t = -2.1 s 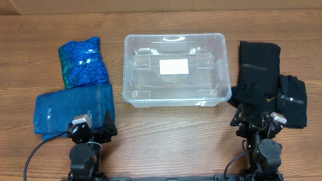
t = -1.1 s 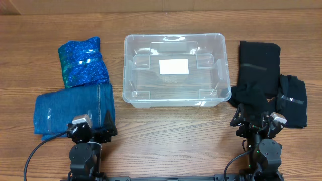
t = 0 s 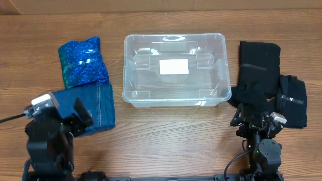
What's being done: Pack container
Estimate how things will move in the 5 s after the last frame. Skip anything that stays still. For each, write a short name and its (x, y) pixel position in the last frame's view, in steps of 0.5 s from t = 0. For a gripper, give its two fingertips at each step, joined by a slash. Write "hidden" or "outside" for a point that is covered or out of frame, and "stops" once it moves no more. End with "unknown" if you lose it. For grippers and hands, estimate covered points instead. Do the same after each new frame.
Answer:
folded blue jeans: (75, 110) (75, 110) (76, 109) (69, 92) (112, 58) (172, 49) (175, 66) (177, 72) stops
blue sequin garment: (84, 63) (84, 63) (84, 62) (85, 62) (86, 63) (86, 64) (86, 64) (86, 64) (102, 62) (135, 57) (168, 52)
left gripper: (43, 105)/(78, 99) (37, 114)/(51, 108) (46, 114)/(51, 110) (41, 94)/(45, 90) (84, 57)/(87, 52) (127, 39)/(132, 33) (90, 40)/(98, 34) (74, 56)/(81, 51) (90, 66)/(93, 63) (125, 60)/(129, 57) (160, 53)/(164, 50)

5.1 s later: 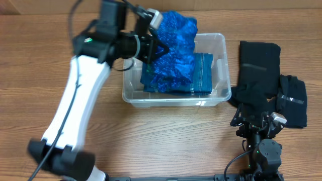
blue sequin garment: (173, 51) (159, 66) (154, 70) stops
narrow black garment: (255, 109) (255, 109) (255, 109) (255, 109) (255, 109) (255, 109) (255, 109) (247, 113) (241, 115) (240, 114) (255, 88)
left gripper: (165, 52)/(169, 49) (152, 58)/(155, 53) (146, 57)/(149, 50) (161, 64)/(167, 65) (118, 58)/(123, 57) (76, 54)/(80, 51) stops
right gripper: (241, 105)/(266, 112) (241, 105)/(266, 112) (241, 105)/(266, 112) (240, 105)/(265, 112) (239, 101)/(262, 100) (246, 93)/(261, 80) (252, 94)/(258, 82) (247, 100)/(250, 92) (245, 100)/(248, 91) (236, 101)/(238, 93) (255, 85)/(257, 78)

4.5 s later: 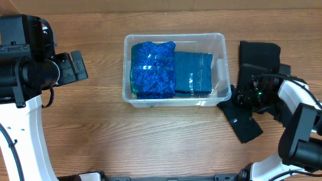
narrow black garment: (240, 114) (256, 86) (214, 62) (189, 64) (190, 71) stops
small black taped bundle: (289, 102) (289, 102) (289, 102) (289, 102) (289, 102) (289, 102) (273, 88) (250, 68) (225, 50) (207, 63) (211, 71)
right gripper: (235, 101)/(237, 94) (256, 84)/(258, 77) (219, 61)/(220, 54) (190, 52)/(192, 45) (254, 51)/(264, 42) (298, 77)/(305, 70) (286, 80)/(288, 74) (259, 65)/(261, 59) (230, 51)/(232, 45) (210, 58)/(212, 51) (207, 64)/(210, 58)

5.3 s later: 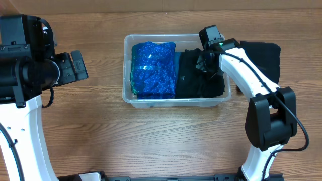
large folded black garment: (259, 69) (259, 69) (259, 69) (259, 69) (257, 62) (221, 45) (196, 57) (199, 70) stops
right gripper: (199, 69)/(203, 67) (245, 43)/(250, 28) (288, 59)/(300, 73) (271, 69)/(273, 64) (269, 58)/(270, 52) (228, 47)/(229, 41) (209, 47)/(208, 40) (217, 58)/(216, 47) (207, 68)/(211, 57) (203, 71)/(206, 68) (201, 87)/(203, 81)

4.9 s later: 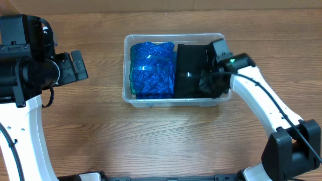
left gripper: (76, 54)/(80, 51) (76, 54)/(80, 51) (76, 54)/(80, 51) (76, 54)/(80, 51) (76, 54)/(80, 51) (76, 54)/(80, 51) (76, 54)/(80, 51) (76, 55)/(79, 51) (67, 80)/(95, 80) (69, 100)/(110, 103) (81, 105)/(117, 109)
right gripper: (201, 89)/(203, 84) (199, 68)/(201, 58) (224, 68)/(240, 61) (248, 68)/(279, 65) (273, 68)/(317, 68) (245, 96)/(277, 96) (233, 107)/(260, 108) stops

